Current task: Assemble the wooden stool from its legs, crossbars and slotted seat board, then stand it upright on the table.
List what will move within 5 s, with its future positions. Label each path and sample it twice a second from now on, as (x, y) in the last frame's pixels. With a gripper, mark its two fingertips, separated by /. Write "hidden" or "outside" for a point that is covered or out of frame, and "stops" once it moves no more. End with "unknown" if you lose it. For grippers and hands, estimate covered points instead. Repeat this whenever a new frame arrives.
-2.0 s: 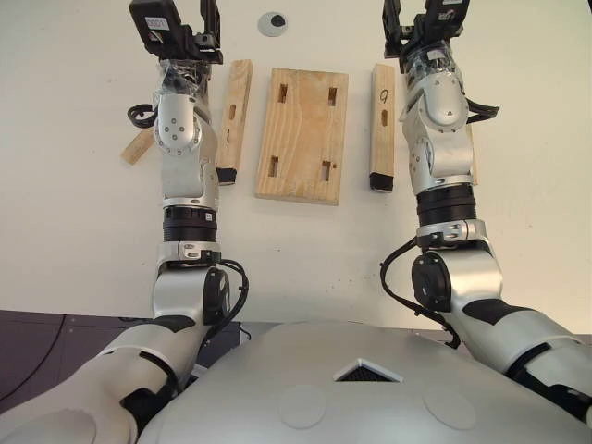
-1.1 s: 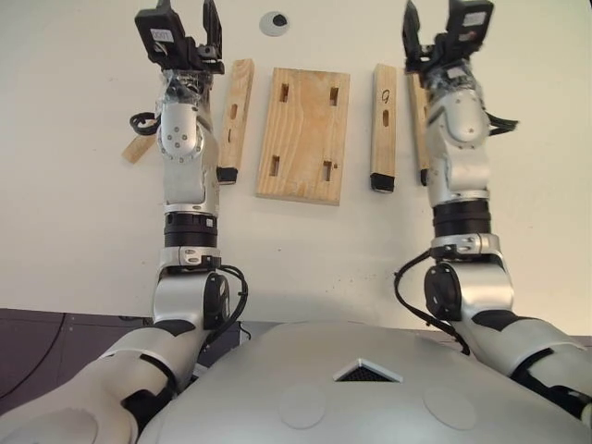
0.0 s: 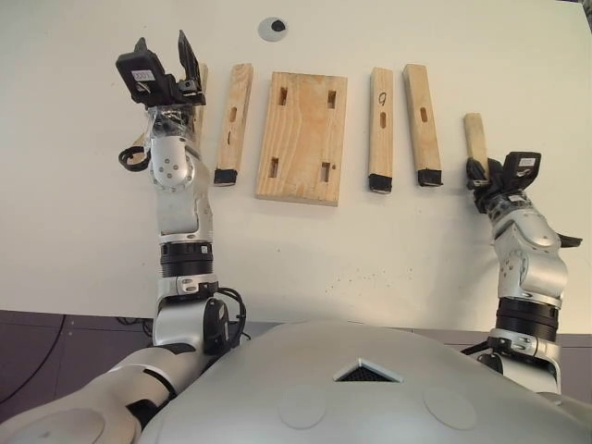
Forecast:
wooden crossbar with black tip: (477, 151) (352, 31) (329, 40) (202, 57) (148, 78) (156, 84) (167, 86) (173, 87) (179, 87) (224, 116) (249, 108)
wooden leg with black tip: (190, 121) (190, 121) (190, 121) (190, 121) (190, 121) (193, 121) (200, 121) (203, 121) (206, 121) (208, 120) (209, 102)
left gripper: (142, 37)/(180, 30) (313, 0)/(337, 0) (302, 0)/(314, 0) (171, 22)/(186, 17) (117, 48)/(132, 43) (127, 55)/(142, 49) (141, 61)/(158, 56) (153, 73)/(173, 70) (164, 85)/(188, 83) (177, 130)/(204, 132) (183, 136)/(211, 136)
right gripper: (469, 157)/(490, 158) (344, 49)/(366, 25) (330, 67)/(351, 43) (342, 82)/(366, 58) (345, 90)/(371, 66) (344, 94)/(369, 70) (343, 97)/(368, 73) (342, 101)/(366, 76) (340, 104)/(364, 80) (340, 108)/(364, 84) (336, 93)/(357, 77)

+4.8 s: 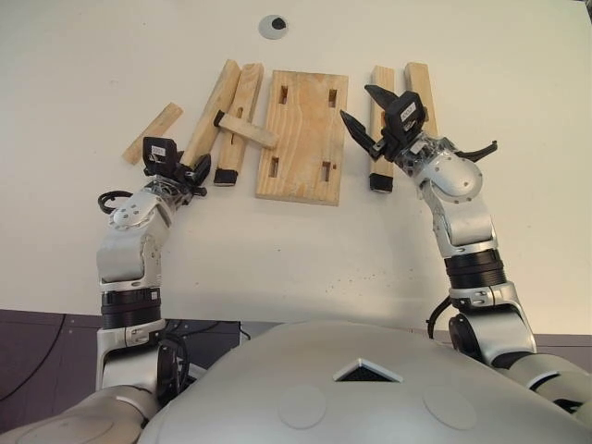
wooden crossbar with black tip: (246, 130) (253, 74) (260, 29) (270, 28) (280, 27) (290, 29) (296, 35) (244, 9) hidden hidden hidden
wooden leg with black tip: (209, 119) (209, 76) (210, 41) (213, 39) (217, 37) (222, 39) (231, 45) (212, 37) (233, 34) (265, 33) (285, 32)
left gripper: (181, 152)/(210, 154) (186, 112)/(212, 110) (190, 78)/(214, 74) (194, 72)/(218, 71) (198, 66)/(221, 68) (202, 67)/(226, 71) (209, 73)/(233, 78) (195, 73)/(217, 66) (213, 71)/(229, 57) (240, 70)/(248, 49) (256, 72)/(261, 50)
right gripper: (339, 111)/(364, 86) (332, 66)/(346, 63) (325, 30)/(332, 44) (323, 31)/(330, 44) (321, 32)/(328, 44) (325, 30)/(331, 43) (322, 24)/(328, 39) (342, 20)/(350, 39) (334, 12)/(333, 25) (317, 4)/(303, 7) (304, 0)/(297, 0)

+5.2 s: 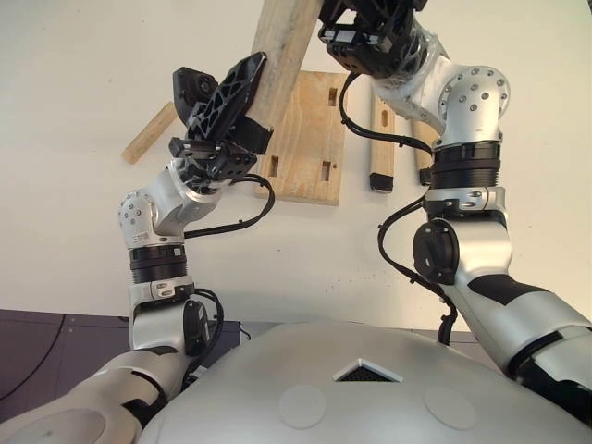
slotted wooden seat board: (303, 135) (303, 135) (303, 135) (303, 135) (304, 135) (307, 134) (308, 129) (311, 136) (316, 147) stops
wooden crossbar with black tip: hidden hidden (283, 24) (292, 74) (281, 102) (286, 107) (300, 118) (309, 134) (315, 151) stops
wooden leg with black tip: (289, 32) (303, 28) (352, 48) (356, 75) (343, 86) (351, 90) (368, 107) (380, 125) (389, 143) stops
left gripper: (259, 74)/(264, 52) (267, 68)/(237, 35) (155, 36)/(138, 11) (129, 32)/(126, 14) (141, 40)/(139, 22) (150, 48)/(148, 33) (155, 61)/(153, 46) (154, 66)/(152, 52) (151, 70)/(149, 56) (152, 75)/(150, 61) (136, 73)/(136, 55)
right gripper: (301, 0)/(301, 0) (313, 0)/(314, 0) (327, 36)/(361, 21) (327, 88)/(355, 68) (314, 115)/(338, 88) (319, 125)/(343, 96) (330, 139)/(346, 109) (345, 164)/(360, 130) (360, 193)/(378, 153) (363, 169)/(387, 136) (374, 152)/(398, 132)

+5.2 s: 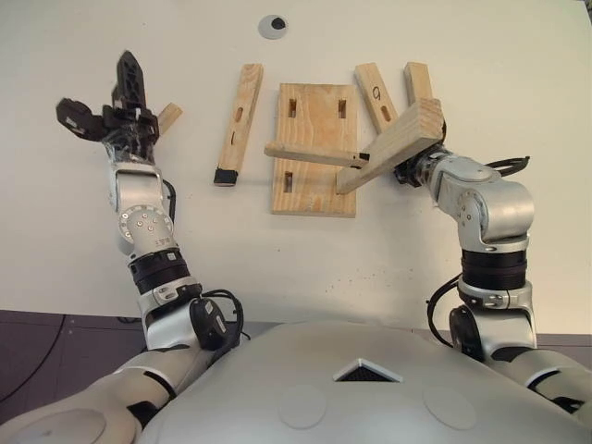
wooden leg marked 9: (388, 122) (409, 5) (356, 14) (357, 9) (218, 72) (217, 97) (217, 123) (221, 131) (226, 134) (231, 138) (237, 135)
left gripper: (125, 70)/(127, 50) (208, 0)/(231, 0) (282, 0)/(301, 0) (282, 0)/(301, 0) (244, 67)/(255, 86) (249, 95)/(255, 121) (253, 124)/(255, 156) (258, 132)/(259, 166) (262, 136)/(264, 169) (266, 139)/(268, 172) (269, 137)/(272, 170)
right gripper: (382, 151)/(403, 137) (375, 0)/(393, 0) (343, 12)/(359, 0) (338, 0)/(356, 0) (414, 0)/(430, 0) (409, 12)/(426, 4) (404, 24)/(421, 8) (373, 64)/(387, 44) (335, 111)/(346, 87) (297, 159)/(304, 130) (293, 168)/(299, 139)

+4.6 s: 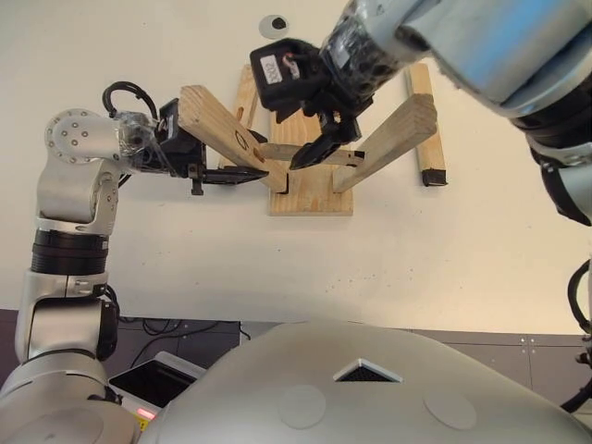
slotted wooden seat board: (312, 148) (311, 146) (311, 146) (314, 145) (322, 142) stops
wooden crossbar with black tip: (311, 154) (313, 146) (317, 146) (326, 147) (338, 145) (347, 147) (349, 150) stops
wooden leg with black tip: (386, 144) (388, 135) (392, 133) (400, 133) (412, 129) (419, 127) stops
wooden leg marked 9: (232, 139) (238, 134) (247, 140) (264, 141) (277, 136) (284, 136) (286, 143) (285, 148) stops
left gripper: (267, 140)/(269, 173) (269, 136)/(273, 169) (276, 142)/(281, 173) (288, 142)/(295, 172) (298, 140)/(304, 169) (302, 140)/(308, 172) (280, 139)/(290, 175) (250, 148)/(264, 187) (240, 77)/(273, 97) (261, 1)/(307, 33) (259, 2)/(302, 49)
right gripper: (290, 168)/(296, 139) (294, 168)/(300, 140) (296, 170)/(302, 142) (303, 170)/(307, 142) (309, 170)/(313, 142) outside (438, 120)/(458, 67) (429, 142)/(455, 96) (414, 180)/(441, 137) (406, 200)/(429, 156) (405, 208)/(423, 162)

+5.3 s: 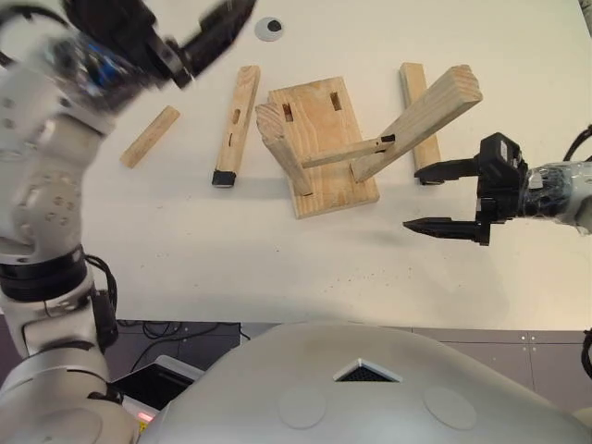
slotted wooden seat board: (325, 145) (331, 150) (327, 161) (320, 171) (308, 187) (307, 182) (313, 166) stops
wooden crossbar with black tip: (349, 152) (386, 135) (406, 127) (387, 117) (352, 103) (335, 87) (324, 65) (322, 59) stops
wooden leg with black tip: (420, 126) (437, 90) (433, 69) (385, 61) (311, 57) (286, 56) (273, 49) stops
wooden leg marked 9: (285, 148) (356, 152) (412, 166) (413, 144) (407, 111) (392, 86) (378, 56) (374, 49) stops
plain wooden crossbar: (152, 134) (152, 134) (152, 134) (152, 134) (152, 134) (152, 134) (152, 134) (152, 134) (151, 134) (172, 107) (226, 43)
left gripper: (208, 0)/(259, 0) (294, 92)/(315, 133) (286, 107)/(300, 147) (273, 145)/(278, 183) (276, 140)/(286, 183) (272, 127)/(284, 170) (267, 150)/(272, 187) (201, 117)/(226, 145) (131, 149)/(156, 155) (169, 121)/(187, 124) (254, 45)/(283, 47)
right gripper: (403, 224)/(413, 175) (376, 200)/(394, 158) (390, 211)/(407, 172) (374, 216)/(393, 178) (369, 186)/(396, 147) (365, 183)/(392, 145) (356, 188)/(382, 154) (368, 171)/(397, 137) (369, 172)/(398, 138) (368, 171)/(397, 138) outside

